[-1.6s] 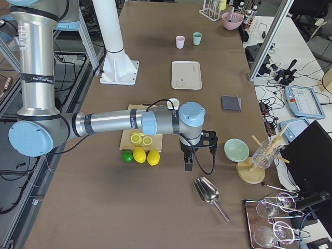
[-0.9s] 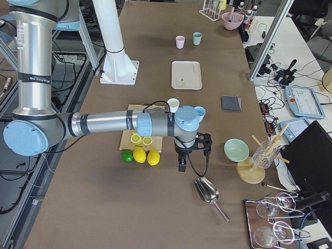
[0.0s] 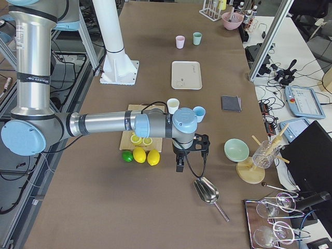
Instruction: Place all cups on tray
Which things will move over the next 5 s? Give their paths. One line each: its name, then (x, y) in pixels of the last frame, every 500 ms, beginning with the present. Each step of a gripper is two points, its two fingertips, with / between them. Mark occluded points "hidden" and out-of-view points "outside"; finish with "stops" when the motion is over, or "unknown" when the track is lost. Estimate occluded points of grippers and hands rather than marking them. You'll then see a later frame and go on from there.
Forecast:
robot's left gripper: outside outside outside (190, 0)/(190, 4) (188, 7)/(188, 10) (183, 19)/(184, 22) (181, 28)/(181, 32) (180, 33)/(180, 37) (179, 35)/(179, 39) (178, 37)/(178, 40) (177, 39)/(177, 40)
robot's right gripper: (181, 150)/(180, 168) (181, 150)/(180, 168) (182, 148)/(182, 166) (184, 147)/(183, 165) (185, 146)/(184, 164) (184, 147)/(183, 165) (184, 147)/(183, 165) (184, 147)/(183, 165) (185, 136)/(184, 153) (186, 123)/(185, 139) (188, 116)/(186, 130)

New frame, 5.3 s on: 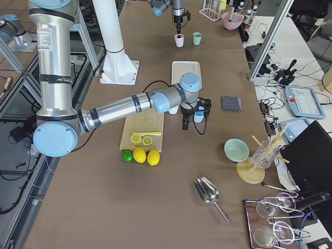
pink cup: (179, 40) (184, 41) (186, 44) (184, 49) (182, 53) (181, 57) (181, 59) (180, 62) (180, 62) (181, 62) hidden
cream cup: (173, 106) (173, 106) (173, 106) (173, 106) (173, 106) (173, 106) (173, 106) (173, 105) (173, 103) (175, 98) (181, 84)
robot's left gripper: (178, 38)/(178, 38) (184, 36)/(184, 36) (184, 43)/(184, 43) (182, 47)/(182, 48) (181, 50)/(181, 50) (179, 55)/(179, 55) (178, 58)/(178, 58) (178, 58)/(178, 58) (178, 58)/(178, 60) (178, 54)/(178, 60) (183, 47)/(184, 52)
robot's right gripper: (188, 114)/(186, 128) (187, 110)/(185, 123) (184, 101)/(182, 113) (178, 99)/(178, 110) (174, 102)/(173, 113) (172, 103)/(171, 114) (171, 103)/(170, 114) (170, 105)/(170, 114) (171, 108)/(171, 113) (174, 104)/(174, 105) (180, 90)/(180, 90)

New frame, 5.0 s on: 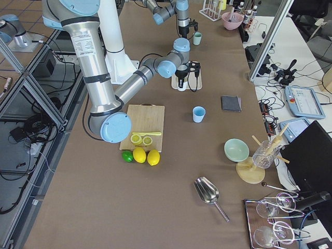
cream cup: (182, 83) (185, 72) (185, 72) (185, 74) (184, 75) (184, 76) stops
robot's left gripper: (183, 46)/(184, 52) (195, 30)/(194, 36) (202, 22)/(200, 27) (203, 25)/(201, 30) (200, 29)/(199, 34) (198, 32)/(197, 37) (198, 32)/(197, 37) (198, 32)/(197, 37) (197, 33)/(197, 37) (197, 36)/(197, 36) (199, 36)/(199, 36)
robot's right gripper: (181, 89)/(181, 89) (185, 74)/(185, 74) (185, 74)/(185, 74) (184, 75)/(184, 76) (183, 78)/(183, 79) (183, 80)/(183, 80) (182, 80)/(182, 81) (181, 81)/(181, 81) (181, 82)/(181, 82) (183, 81)/(183, 82) (188, 70)/(187, 79)

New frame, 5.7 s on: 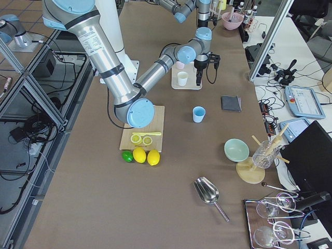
blue cup: (199, 114) (199, 114) (199, 114) (199, 114) (199, 114) (199, 114) (199, 114) (199, 111) (199, 98) (199, 84) (197, 77)
robot's left gripper: (199, 46)/(199, 46) (195, 56)/(195, 56) (194, 57)/(194, 58) (194, 57)/(194, 58) (193, 58)/(193, 58) (191, 60)/(191, 60) (191, 58)/(191, 62) (191, 55)/(191, 61) (191, 52)/(191, 58) (195, 40)/(195, 45) (200, 22)/(200, 27)
robot's right gripper: (201, 77)/(200, 88) (206, 92)/(206, 103) (207, 104)/(208, 115) (202, 110)/(203, 122) (198, 110)/(199, 122) (197, 111)/(198, 122) (196, 112)/(197, 123) (197, 116)/(197, 120) (199, 107)/(199, 108) (200, 87)/(200, 87) (197, 80)/(197, 80)

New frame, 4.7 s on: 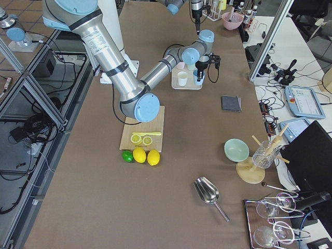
robot's left gripper: (198, 31)/(197, 36) (202, 17)/(203, 21) (204, 13)/(205, 18) (204, 10)/(204, 15) (200, 9)/(200, 14) outside/(198, 5) outside outside stops
robot's right gripper: (198, 81)/(198, 81) (196, 80)/(196, 81) (193, 81)/(193, 81) (195, 74)/(194, 80) (204, 65)/(201, 76) (203, 82)/(204, 94) (195, 122)/(198, 137) (185, 151)/(186, 169) (180, 155)/(180, 174) (181, 154)/(182, 173) (182, 154)/(183, 172)

